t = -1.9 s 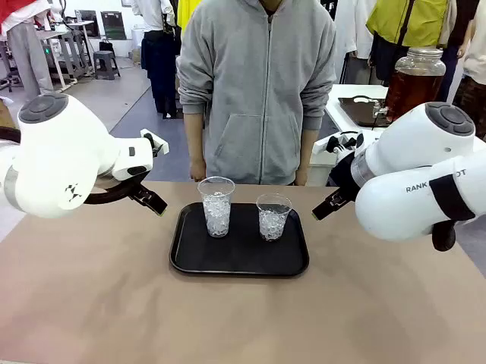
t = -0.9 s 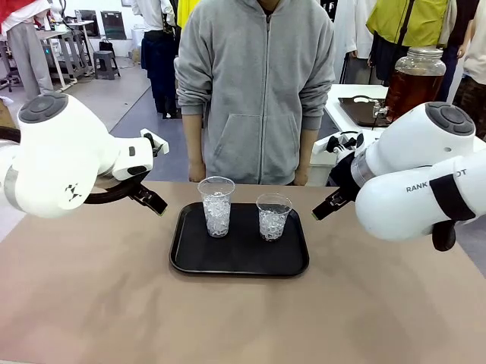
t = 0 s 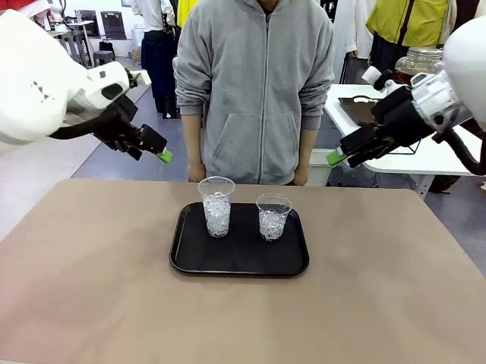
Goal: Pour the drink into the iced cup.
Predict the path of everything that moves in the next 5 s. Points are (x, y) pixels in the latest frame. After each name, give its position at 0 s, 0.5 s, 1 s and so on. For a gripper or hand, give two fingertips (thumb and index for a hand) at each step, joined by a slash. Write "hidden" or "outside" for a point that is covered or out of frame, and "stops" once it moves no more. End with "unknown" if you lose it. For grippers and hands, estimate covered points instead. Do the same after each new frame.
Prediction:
hand on the left: (203, 180)/(197, 182) (204, 180)/(198, 181) (208, 177)/(202, 179) (211, 175)/(205, 178) (207, 177)/(201, 179) (204, 178)/(198, 180) (203, 179)/(197, 181) (204, 180)/(198, 181) (207, 177)/(203, 179) (213, 172)/(209, 174) (216, 170)/(212, 172)
hand on the right: (294, 183)/(298, 185) (295, 183)/(299, 185) (297, 183)/(301, 185) (299, 182)/(303, 185) (296, 183)/(300, 186) (293, 183)/(297, 185) (293, 183)/(297, 185) (302, 165)/(308, 169) (273, 152)/(268, 161) (236, 153)/(220, 169) (234, 158)/(216, 178)
robot's left gripper: (167, 159)/(142, 156) (166, 153)/(144, 160) (165, 155)/(143, 162) (161, 141)/(142, 155) (149, 131)/(141, 159) (158, 138)/(156, 168) stops
robot's right gripper: (349, 165)/(329, 160) (349, 173)/(336, 156) (349, 174)/(336, 158) (342, 167)/(332, 143) (348, 165)/(345, 131) stops

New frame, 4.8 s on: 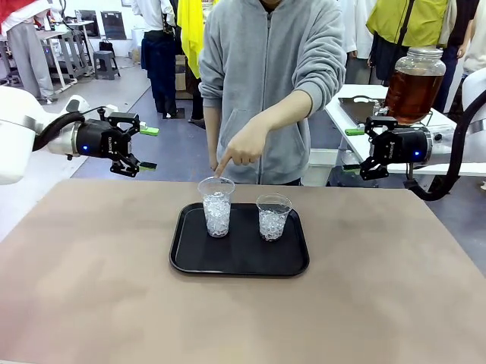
hand on the left: (218, 169)/(214, 171) (214, 172)/(210, 174) (210, 175)/(205, 177) (203, 178)/(198, 180) stops
hand on the right: (234, 158)/(216, 177) (233, 159)/(216, 179) (233, 161)/(216, 180) (234, 160)/(217, 179) (235, 159)/(218, 179) (236, 158)/(219, 178) (236, 157)/(220, 176) (237, 155)/(221, 174) (236, 155)/(220, 173) (236, 155)/(220, 173) (244, 149)/(227, 160)
robot's left gripper: (158, 135)/(157, 167) (158, 135)/(157, 167) (158, 135)/(157, 165) (152, 155)/(157, 169) (151, 165)/(157, 173) (150, 174)/(160, 172) (157, 193)/(165, 177) (168, 202)/(174, 185) (168, 201)/(174, 184) (178, 206)/(183, 189) (188, 215)/(192, 196)

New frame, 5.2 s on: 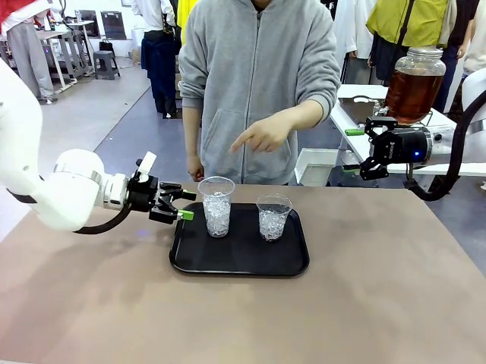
tall clear plastic cup with ice: (217, 207) (217, 207) (217, 207) (218, 207) (220, 208) (222, 208) (223, 208) (225, 208) (228, 200) (233, 167) (236, 147)
hand on the right: (249, 145)/(231, 151) (293, 165)/(297, 170) (291, 180)/(295, 184) stops
robot's left gripper: (192, 217)/(195, 198) (199, 216)/(203, 197) (204, 216)/(208, 197) (210, 216)/(213, 197) (215, 217)/(218, 199) (220, 216)/(222, 199) (224, 220)/(227, 202) (228, 219)/(230, 206) (231, 212)/(232, 200) (239, 168)/(239, 156) (241, 155)/(239, 145)

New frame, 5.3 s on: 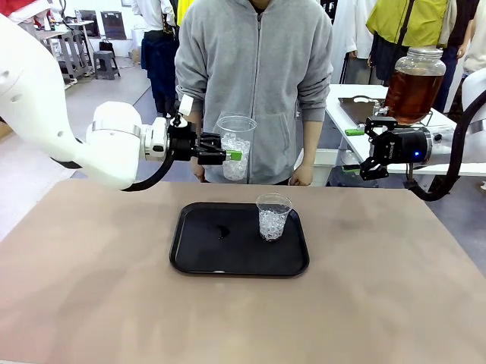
hand on the left: (205, 180)/(200, 182) (205, 180)/(200, 182) (204, 179)/(199, 181) (204, 178)/(199, 180) (208, 176)/(203, 179) (215, 172)/(212, 174) (218, 170)/(214, 172) (214, 172)/(210, 174) (211, 173)/(207, 174) (208, 173)/(205, 175) (207, 174)/(203, 176)
hand on the right: (290, 182)/(295, 185) (267, 127)/(280, 139) (232, 117)/(254, 132) (226, 123)/(238, 136) (225, 125)/(234, 136) (225, 125)/(233, 136) (225, 124)/(233, 135) stops
robot's left gripper: (241, 157)/(239, 146) (241, 157)/(239, 146) (241, 157)/(239, 146) (240, 157)/(239, 146) (240, 157)/(239, 146) (241, 157)/(239, 146) (241, 157)/(239, 146) (238, 157)/(236, 145) (216, 160)/(215, 147) (174, 175)/(177, 160) (156, 182)/(162, 165)

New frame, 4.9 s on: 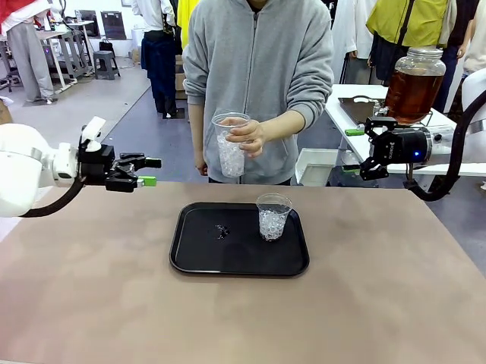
tall clear plastic cup with ice: (232, 145) (242, 143) (257, 140) (288, 136) (320, 131) (348, 127) (362, 126) (364, 126) stops
hand on the left: (207, 174)/(204, 175) (204, 177)/(198, 180) (213, 176)/(206, 179) (266, 155)/(264, 155) (320, 133)/(321, 131) (366, 114)/(370, 110) (379, 102)/(385, 100) (380, 102)/(387, 100) (382, 102)/(388, 101) stops
hand on the right: (221, 122)/(229, 131) (234, 121)/(242, 131) (250, 119)/(258, 130) (282, 118)/(291, 126) (314, 116)/(325, 122) (343, 114)/(354, 118) (358, 112)/(368, 118) (360, 112)/(369, 118) stops

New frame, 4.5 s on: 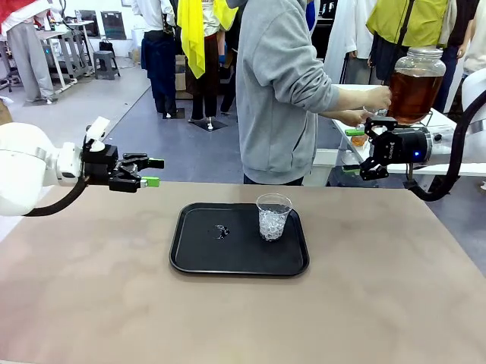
tall clear plastic cup with ice: (367, 125) (367, 125) (367, 125) (367, 125) (367, 125) (365, 126) (360, 126) (351, 130) (340, 114) (355, 84) (365, 93)
hand on the left: (384, 105)/(389, 103) (384, 105)/(389, 103) (384, 105)/(389, 103) (384, 105)/(389, 103) (382, 105)/(388, 103) (376, 107)/(382, 102) (382, 106)/(389, 99) (380, 113)/(387, 109) (345, 149)/(351, 146) (313, 168)/(317, 168) (297, 180)/(293, 185)
hand on the right: (362, 111)/(371, 118) (362, 111)/(371, 118) (362, 111)/(371, 118) (362, 111)/(371, 118) (362, 112)/(371, 118) (361, 113)/(370, 118) (355, 114)/(366, 118) (348, 117)/(358, 120) (340, 107)/(346, 103) (358, 82)/(363, 75) (369, 90)/(372, 86)

